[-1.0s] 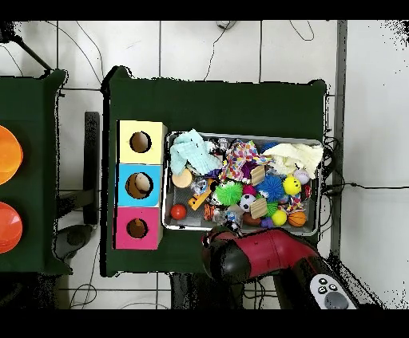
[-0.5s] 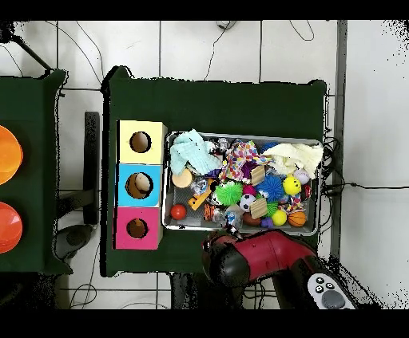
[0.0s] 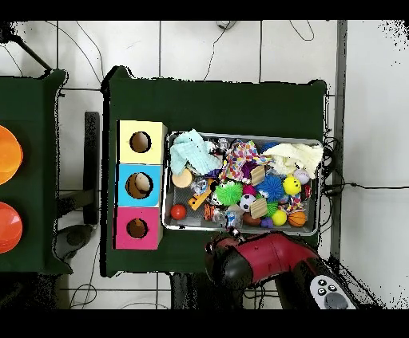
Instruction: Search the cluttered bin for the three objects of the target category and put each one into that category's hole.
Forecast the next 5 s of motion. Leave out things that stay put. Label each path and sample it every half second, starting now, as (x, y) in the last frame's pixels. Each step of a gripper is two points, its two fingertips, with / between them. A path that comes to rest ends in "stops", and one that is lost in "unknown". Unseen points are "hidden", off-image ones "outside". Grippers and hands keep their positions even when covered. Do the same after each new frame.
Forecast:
gripper: (219, 238)/(228, 230) (225, 244)/(234, 236) (218, 245)/(228, 237) (200, 244)/(209, 236) (197, 242)/(206, 234) (199, 235)/(209, 227) (198, 231)/(208, 223) (200, 227)/(210, 219) (202, 223)/(212, 216) (204, 221)/(215, 215) (211, 216)/(223, 210)

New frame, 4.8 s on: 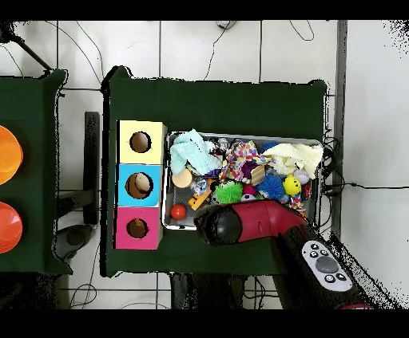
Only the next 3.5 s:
gripper: (208, 219)/(219, 213) (213, 214)/(224, 208) (211, 220)/(222, 214) (211, 228)/(221, 222) (211, 230)/(222, 224) (210, 232)/(220, 225) (210, 232)/(221, 226) (213, 233)/(224, 227)

